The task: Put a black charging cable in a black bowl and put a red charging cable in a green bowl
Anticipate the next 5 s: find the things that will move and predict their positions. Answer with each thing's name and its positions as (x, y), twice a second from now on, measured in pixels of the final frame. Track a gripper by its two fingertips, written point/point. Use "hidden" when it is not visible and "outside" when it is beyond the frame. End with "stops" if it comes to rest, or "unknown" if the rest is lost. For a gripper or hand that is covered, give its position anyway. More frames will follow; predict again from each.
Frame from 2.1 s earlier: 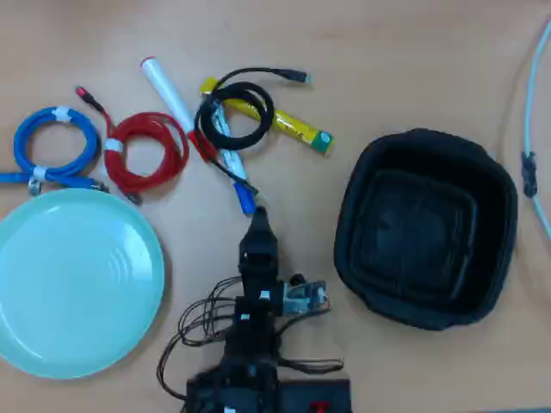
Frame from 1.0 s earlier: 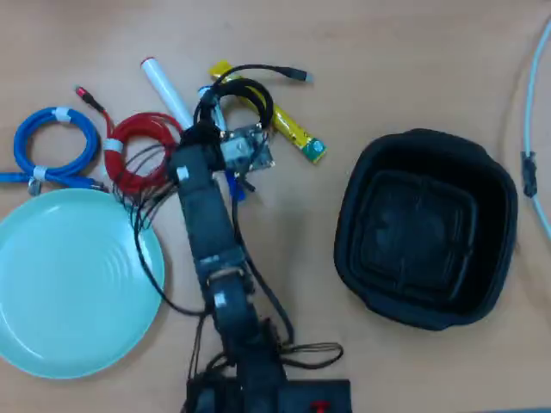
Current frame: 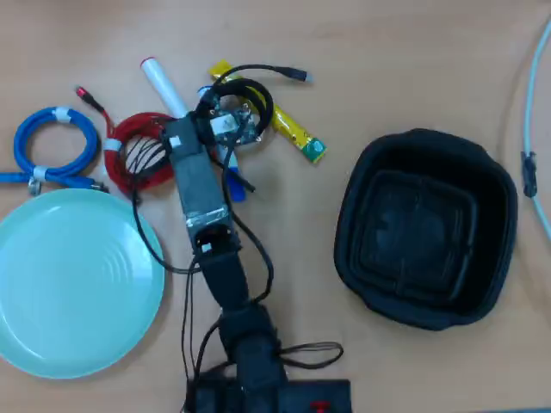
black coiled cable: (236, 110) (212, 123) (216, 136) (224, 185) hidden hidden hidden (378, 234) (379, 224) (386, 220) (403, 216)
white marker with blue cap: (222, 144) (211, 149) stops
yellow stick packet: (269, 112) (269, 112) (267, 115) (259, 127) stops
gripper: (213, 118)/(191, 158) (194, 148)/(192, 150) (197, 153)/(196, 156) (207, 154)/(207, 154) (288, 178)/(288, 178) (298, 173)/(298, 173) (388, 223)/(388, 223) (409, 224)/(409, 224) (434, 217)/(397, 219) (429, 209)/(389, 212) (432, 217)/(374, 213)

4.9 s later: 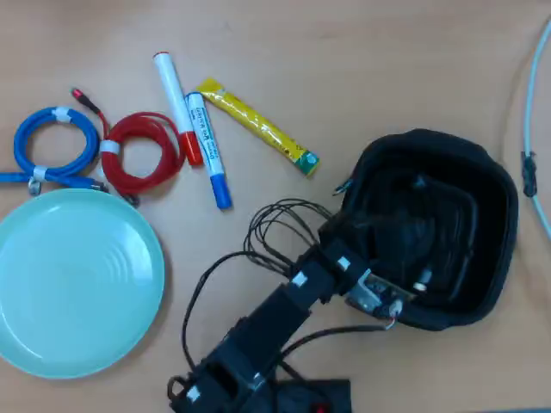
black coiled cable: (400, 215) (412, 218) (424, 220) stops
red coiled cable: (139, 151) (139, 151) (139, 151) (139, 151) (139, 151) (139, 151) (139, 151) (142, 156) (141, 161) (119, 148) (106, 184)
gripper: (432, 216)/(375, 213) (376, 170)/(322, 182) (237, 144)/(211, 189) (112, 187)/(152, 210) (98, 172)/(139, 193) (110, 156)/(135, 188) (124, 156)/(143, 189) (143, 181)/(148, 193) (145, 186)/(146, 188) (126, 168)/(127, 171) (56, 236)/(59, 239)

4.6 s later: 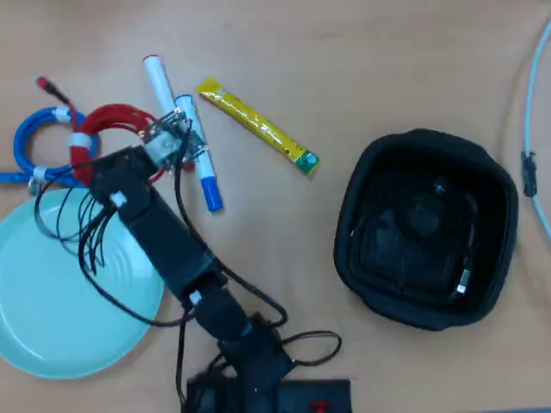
red coiled cable: (114, 145) (104, 194) (95, 243) (91, 263) stops
gripper: (121, 171)/(122, 174) (49, 248)/(51, 250) (54, 253)/(77, 270) (79, 201)/(101, 228) (198, 128)/(208, 159) (235, 175)/(243, 209) (252, 207)/(254, 235) (254, 220)/(256, 246) stops

